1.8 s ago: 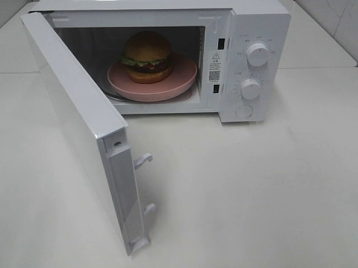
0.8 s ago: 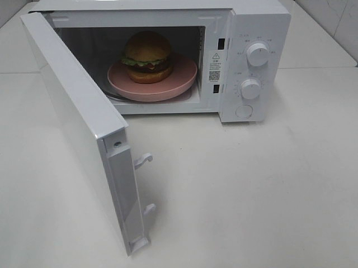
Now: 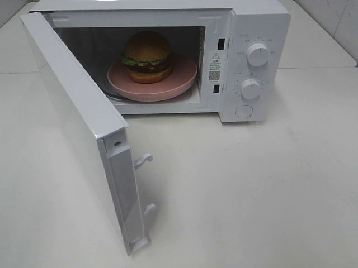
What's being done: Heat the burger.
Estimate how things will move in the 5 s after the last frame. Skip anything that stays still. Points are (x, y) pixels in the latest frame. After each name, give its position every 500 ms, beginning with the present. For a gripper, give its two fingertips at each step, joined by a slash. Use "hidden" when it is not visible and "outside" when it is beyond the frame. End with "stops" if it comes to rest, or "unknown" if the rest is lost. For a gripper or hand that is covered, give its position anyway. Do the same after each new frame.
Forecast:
white microwave door: (84, 126) (84, 126) (84, 126) (84, 126) (84, 126) (84, 126) (91, 122) (119, 94) (133, 72) stops
left gripper: outside outside outside outside outside (19, 89)/(17, 82) (58, 95)/(56, 88) (98, 90)/(97, 83) (131, 86)/(131, 79) (162, 75)/(162, 69) (177, 72)/(176, 66)

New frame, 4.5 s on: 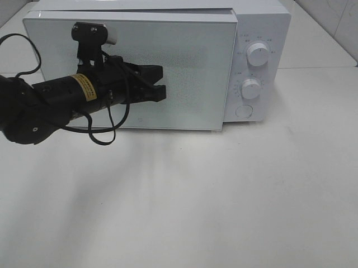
left gripper: (162, 75)/(162, 69) (177, 72)/(176, 66) (191, 69)/(191, 63) (190, 70)/(190, 64) (154, 80)/(153, 74) (96, 79)/(88, 76) outside outside outside outside outside

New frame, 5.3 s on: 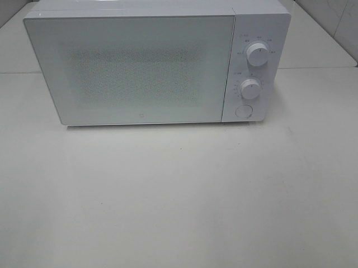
right gripper: outside outside outside outside outside outside outside (341, 75)/(357, 76) (305, 90)/(355, 90) (266, 90)/(311, 91) (241, 87)/(281, 88)

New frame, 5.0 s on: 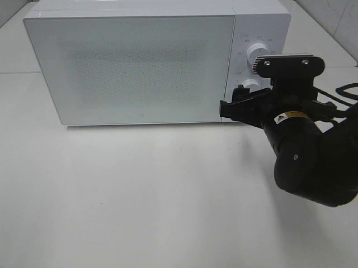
right gripper: (241, 87)/(281, 88) (234, 90)/(272, 90) (232, 86)/(269, 86) (226, 87)/(263, 87) (226, 89)/(262, 88) (227, 86)/(263, 86) (237, 86)/(261, 87) (243, 84)/(256, 91) (247, 81)/(252, 95) (250, 79)/(249, 98) (250, 79)/(248, 98)

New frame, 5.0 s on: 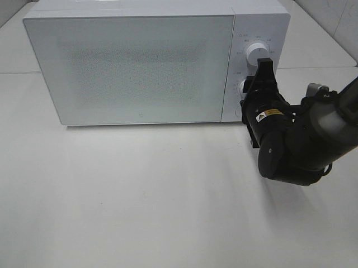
right gripper: (250, 79)/(248, 98) (241, 79)/(241, 106) (230, 61)/(235, 106) (221, 71)/(226, 101) (215, 96)/(218, 108) (211, 131)/(212, 123) (260, 148)/(257, 135) (332, 160)/(327, 143) outside outside outside

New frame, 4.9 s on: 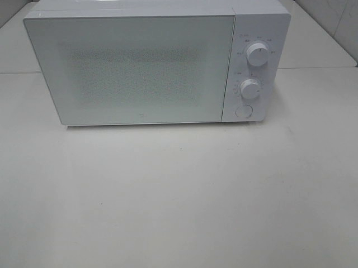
right gripper: outside outside outside outside outside (340, 56)/(340, 90) (327, 88)/(327, 105) (303, 119)/(303, 124) (276, 127)/(276, 132) (264, 120)/(264, 125) (251, 113)/(251, 118)

